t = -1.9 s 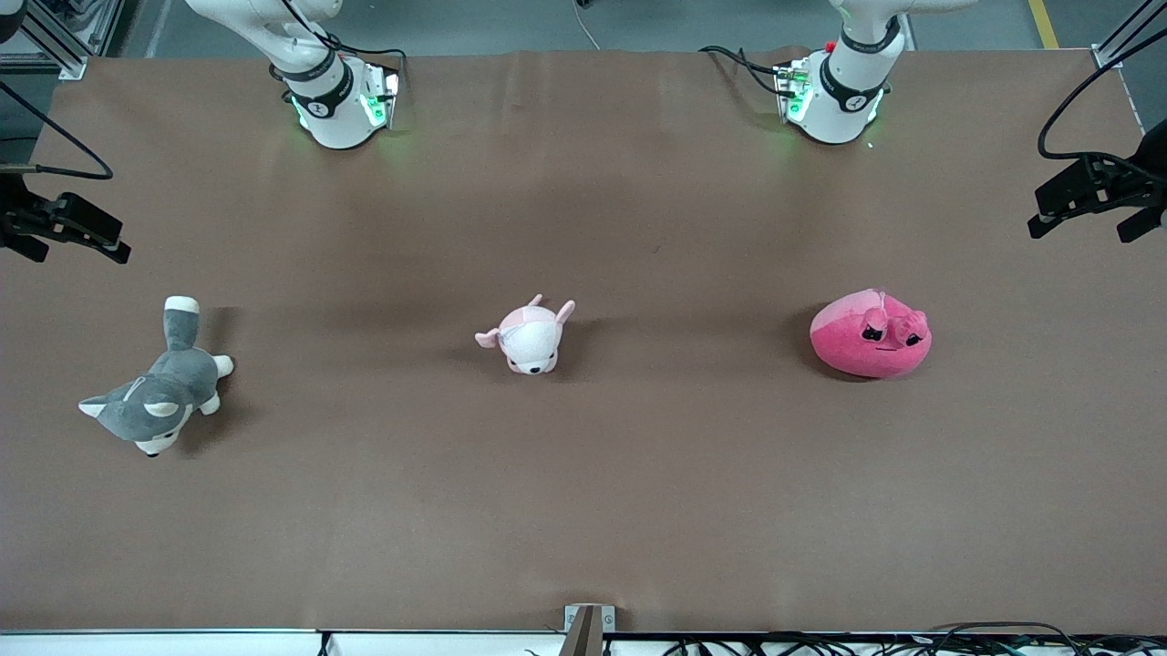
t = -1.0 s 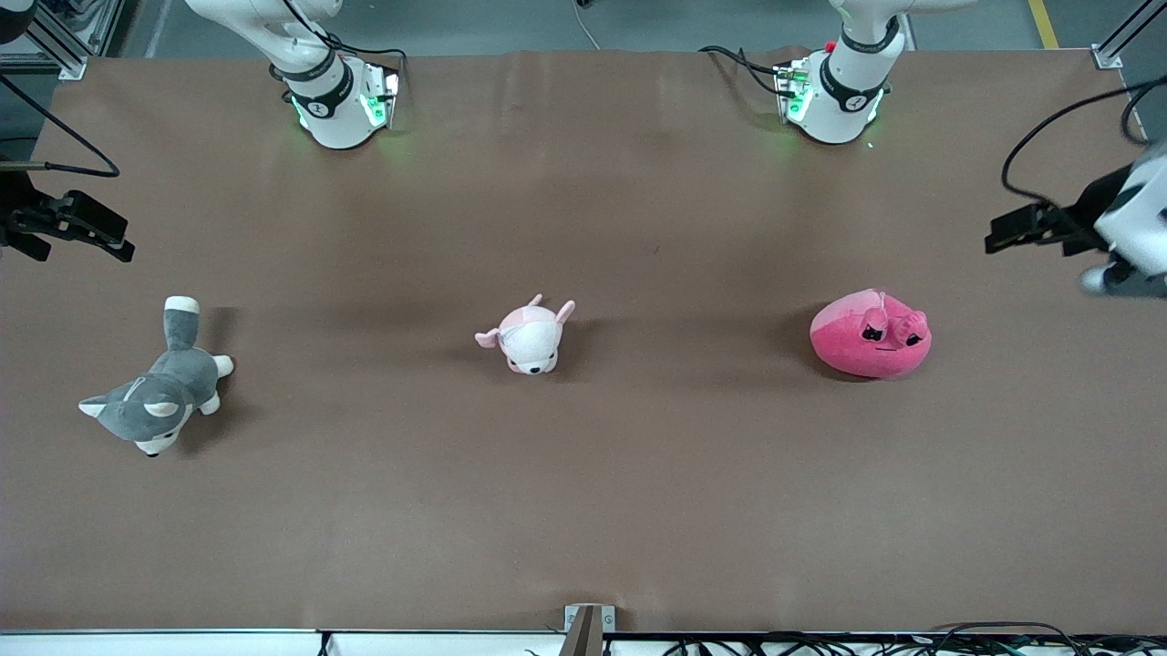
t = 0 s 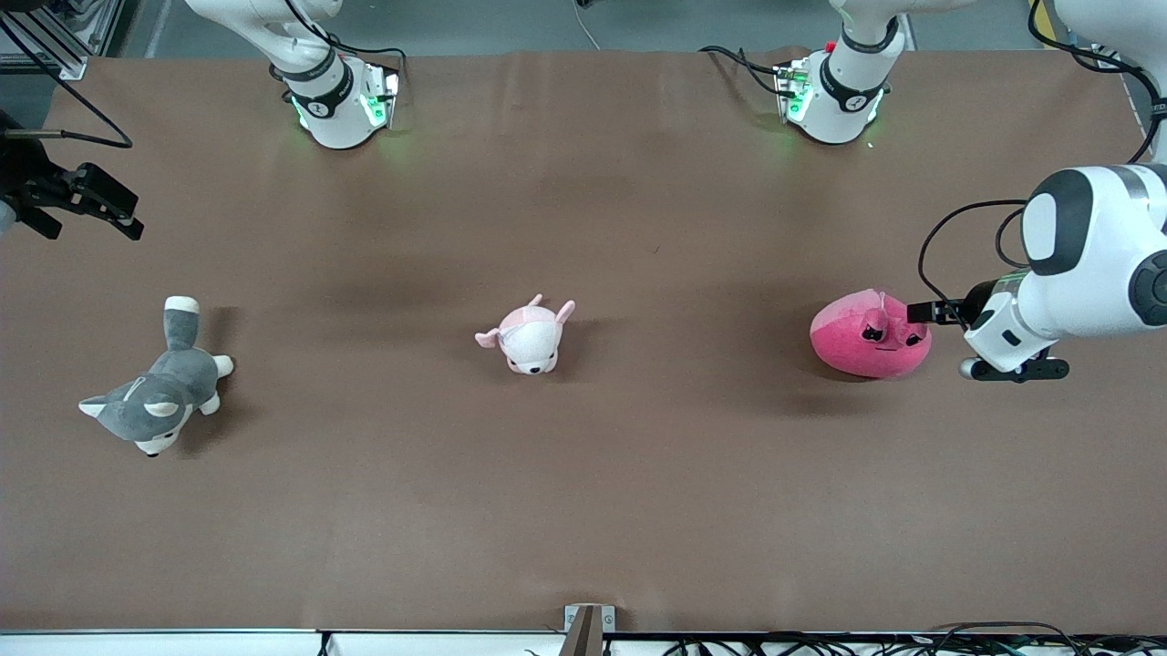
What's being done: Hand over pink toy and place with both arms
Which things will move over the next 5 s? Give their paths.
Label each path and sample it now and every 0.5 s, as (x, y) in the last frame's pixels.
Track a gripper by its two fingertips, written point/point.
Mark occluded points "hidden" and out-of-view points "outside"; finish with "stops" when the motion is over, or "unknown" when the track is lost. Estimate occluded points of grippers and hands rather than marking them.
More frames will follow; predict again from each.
bright pink round plush toy: (870, 335) (870, 335) (870, 336) (867, 349) (742, 301) (638, 265) (554, 243) (481, 222) stops
robot's left gripper: (912, 317)/(967, 315) (903, 330)/(944, 328) (909, 329)/(919, 328) (899, 325)/(906, 324) (786, 277)/(792, 276) (588, 208)/(594, 207) (489, 179)/(495, 178) stops
robot's right gripper: (60, 233)/(136, 234) (61, 230)/(137, 230) (49, 227)/(127, 227) (48, 226)/(126, 227) (78, 244)/(152, 244) (146, 251)/(207, 245) (224, 241)/(263, 234) (328, 212)/(366, 195) (382, 215)/(415, 198) (415, 208)/(449, 190) (426, 202)/(460, 183)

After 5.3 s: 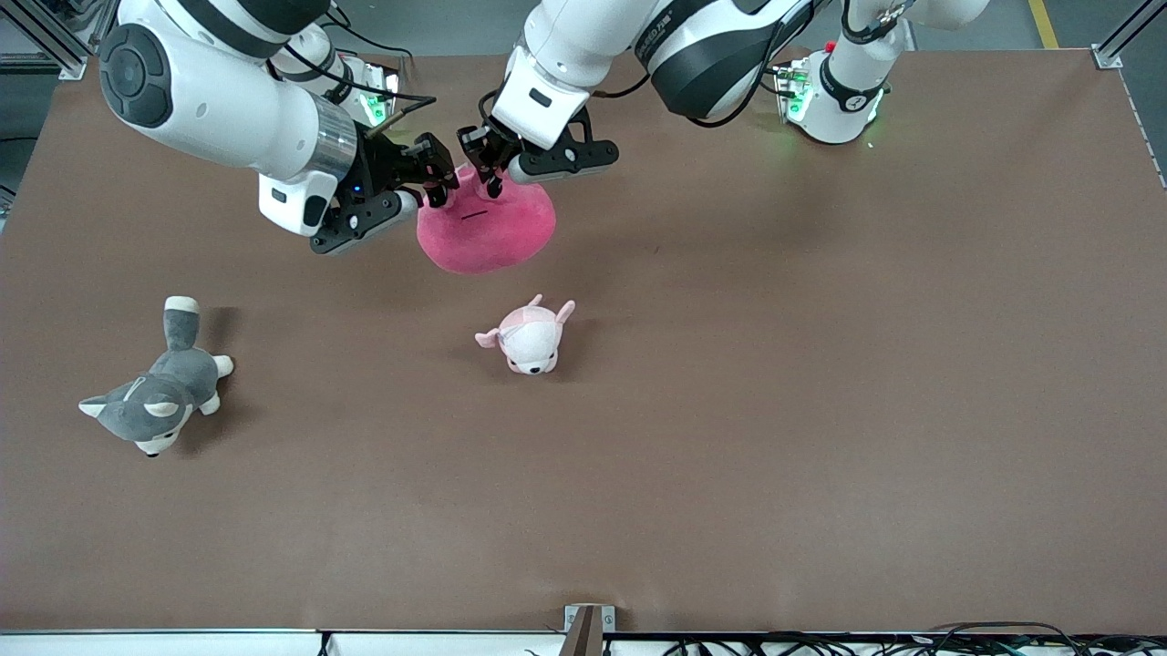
bright pink round plush toy: (485, 220) (492, 219) (471, 222) (390, 252) (307, 307) (324, 326) (334, 342) (322, 345) (323, 349) (333, 352) (340, 355)
robot's left gripper: (482, 175)/(488, 174) (482, 176)/(488, 175) (480, 180)/(496, 178) (510, 161)/(575, 158) (655, 138)/(730, 133) (845, 204)/(921, 200) (953, 200)/(1033, 199) (1002, 204)/(1082, 206) (1013, 213)/(1093, 213) (1036, 236)/(1113, 233) (1027, 237)/(1104, 235)
robot's right gripper: (423, 198)/(456, 180) (431, 185)/(444, 178) (431, 182)/(437, 179) (370, 208)/(375, 206) (274, 283)/(278, 282) (283, 313)/(286, 311) (279, 317)/(283, 315) (277, 319)/(281, 318) (280, 327)/(283, 326) (297, 333)/(300, 332) (303, 334)/(306, 333)

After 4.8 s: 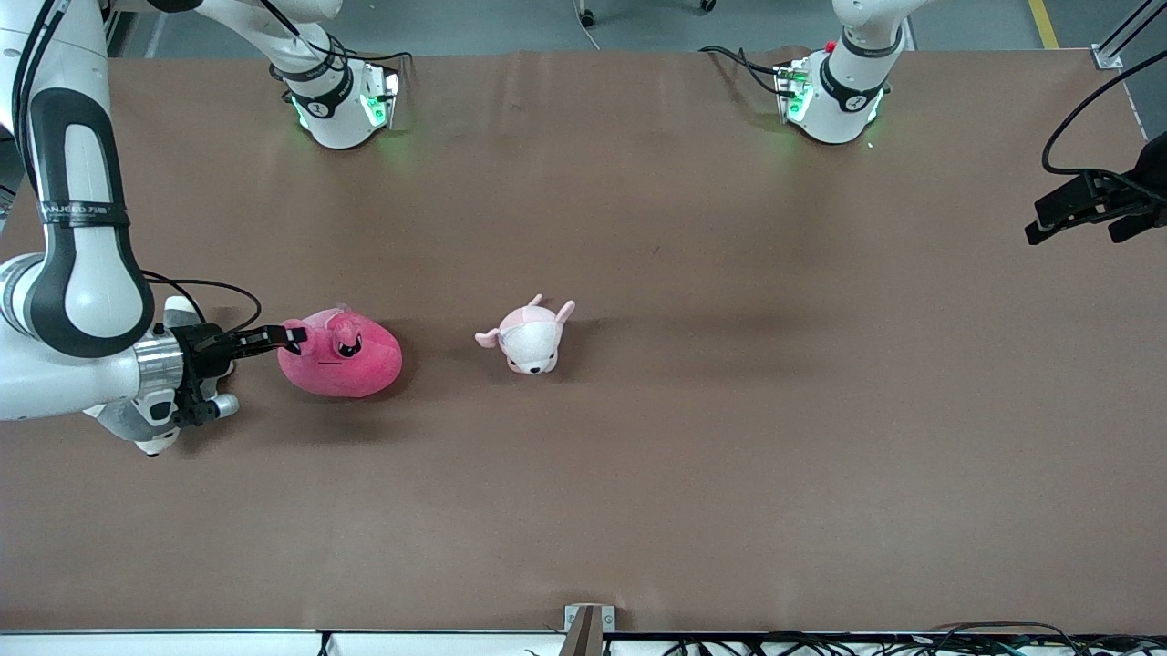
bright pink round plush toy: (339, 354) (342, 359) (341, 370) (334, 378) stops
robot's right gripper: (301, 334)/(304, 333) (304, 336)/(306, 335) (298, 354)/(301, 353) (265, 361)/(288, 356) (127, 307)/(181, 303) (37, 297)/(114, 295) (20, 310)/(100, 309) (27, 281)/(105, 282) (44, 261)/(120, 261) stops

